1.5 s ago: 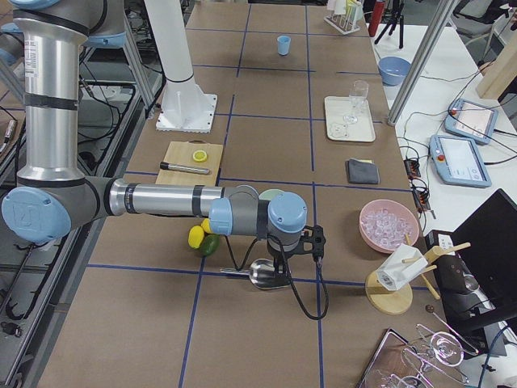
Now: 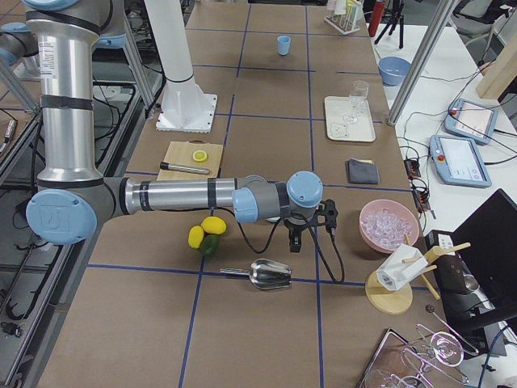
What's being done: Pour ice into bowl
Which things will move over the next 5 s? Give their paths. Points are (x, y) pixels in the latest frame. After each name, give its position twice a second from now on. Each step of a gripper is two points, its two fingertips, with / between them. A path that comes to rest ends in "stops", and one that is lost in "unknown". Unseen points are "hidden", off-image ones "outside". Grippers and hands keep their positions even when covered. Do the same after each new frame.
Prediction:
light green bowl: (273, 203) (273, 205) (274, 207) (274, 208) (272, 206) (272, 193) (275, 167) (280, 133) (285, 98) (283, 87) (279, 85)
robot's left gripper: outside outside/(290, 4) (287, 3)/(285, 11) (287, 3)/(285, 11) (283, 8)/(281, 16) (276, 16)/(274, 24) (269, 21)/(268, 29) (269, 27)/(269, 36) (273, 34)/(273, 42) (275, 40)/(275, 48) (276, 42)/(276, 50)
robot's right gripper: (292, 218)/(293, 245) (289, 208)/(287, 232) (277, 204)/(275, 226) (272, 206)/(270, 226) (268, 216)/(268, 221) (267, 208)/(267, 209) (277, 176)/(277, 177) (282, 129)/(282, 130) (278, 103)/(278, 103) (279, 92)/(279, 93) (274, 89)/(274, 90)

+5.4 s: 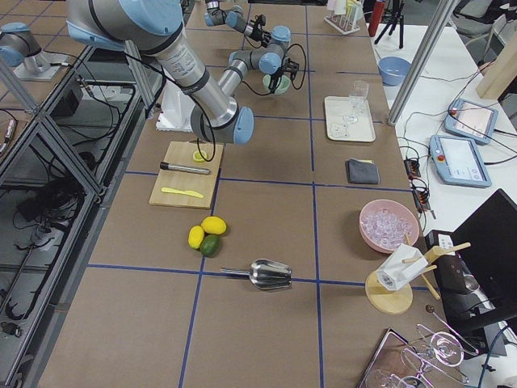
light blue cup: hidden hidden (284, 45) (288, 44) (291, 42) (293, 42) (291, 43) (288, 45) (285, 48) (282, 52) (279, 55)
robot's left gripper: (277, 42)/(277, 49) (279, 41)/(279, 49) (284, 43)/(285, 51) (287, 43)/(288, 51) (292, 44)/(293, 51) (299, 42)/(297, 49) (299, 46)/(297, 53) (297, 47)/(294, 55) (289, 46)/(287, 55) (286, 51)/(284, 62) (286, 55)/(284, 67)
robot's right gripper: (272, 92)/(272, 93) (270, 96)/(270, 96) (269, 94)/(268, 96) (269, 87)/(266, 97) (274, 80)/(269, 93) (278, 83)/(273, 98) (276, 101)/(271, 117) (276, 108)/(271, 123) stops

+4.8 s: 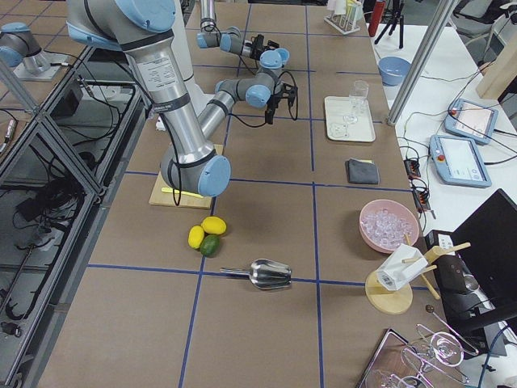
light blue cup: (279, 55) (279, 56) (279, 57) (279, 57) (279, 56) (279, 54) (279, 53) (279, 52) (276, 51) (273, 50) (276, 45)
robot's left gripper: (286, 54)/(284, 66) (287, 53)/(284, 67) (287, 51)/(285, 64) (288, 51)/(285, 62) (287, 51)/(285, 61) (287, 51)/(285, 60) (287, 51)/(285, 59) (287, 48)/(285, 57) (286, 44)/(282, 54) (282, 48)/(275, 58) (283, 42)/(275, 54)

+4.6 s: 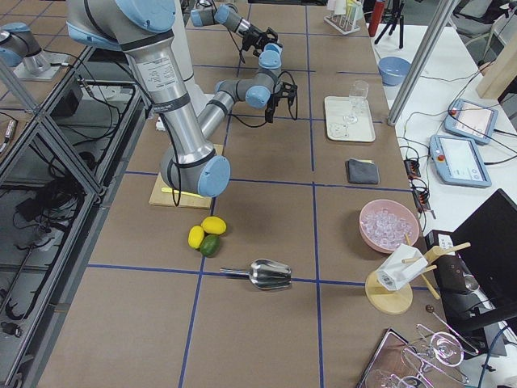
light blue cup: (273, 50) (276, 44) (280, 38) (283, 33) (286, 31) (288, 29) (287, 34) (286, 37) (284, 40) stops
robot's left gripper: (282, 48)/(274, 58) (283, 41)/(276, 53) (287, 31)/(281, 42) (288, 33)/(283, 43) (289, 33)/(285, 41) (290, 31)/(289, 37) (291, 32)/(291, 37) (289, 39)/(288, 45) (287, 41)/(287, 47) stops

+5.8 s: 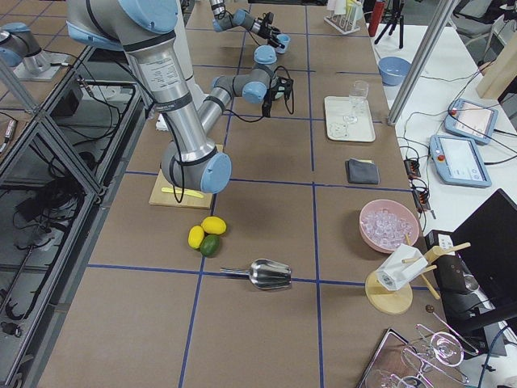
robot's left gripper: (285, 38)/(284, 47) (284, 41)/(282, 49) (280, 39)/(277, 47) (273, 34)/(270, 42) (268, 28)/(263, 35) (275, 21)/(268, 29) (287, 16)/(279, 26) (301, 2)/(293, 12) outside/(296, 6) stops
robot's right gripper: (272, 101)/(268, 116) (272, 101)/(268, 116) (272, 101)/(268, 116) (272, 100)/(268, 116) (271, 97)/(267, 113) (270, 95)/(266, 111) (271, 92)/(267, 107) (276, 85)/(272, 100) (279, 82)/(275, 96) (275, 88)/(272, 101) (270, 92)/(267, 104)

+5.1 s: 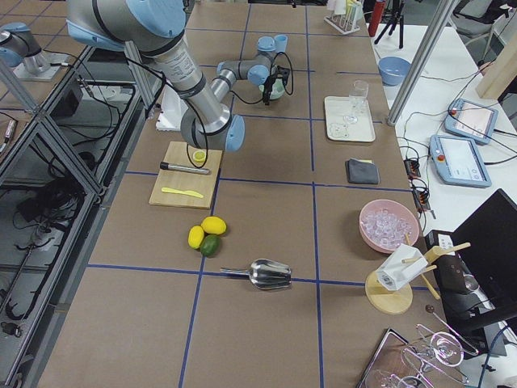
light green bowl: (272, 88) (272, 88) (274, 83) (275, 78) (279, 92) (282, 108) (285, 127) (282, 161) (279, 195) (277, 206) (277, 209)
robot's left gripper: outside/(295, 7) outside/(294, 7) outside/(294, 7) outside/(294, 7) outside/(293, 5) outside outside stops
robot's right gripper: (270, 92)/(267, 104) (270, 95)/(268, 102) (269, 97)/(269, 98) (273, 87)/(273, 88) (276, 90)/(276, 90) (282, 107)/(282, 108) (285, 140)/(285, 141) (280, 189)/(280, 190) (277, 214)/(277, 215) (277, 218)/(276, 225) (284, 213)/(286, 234)

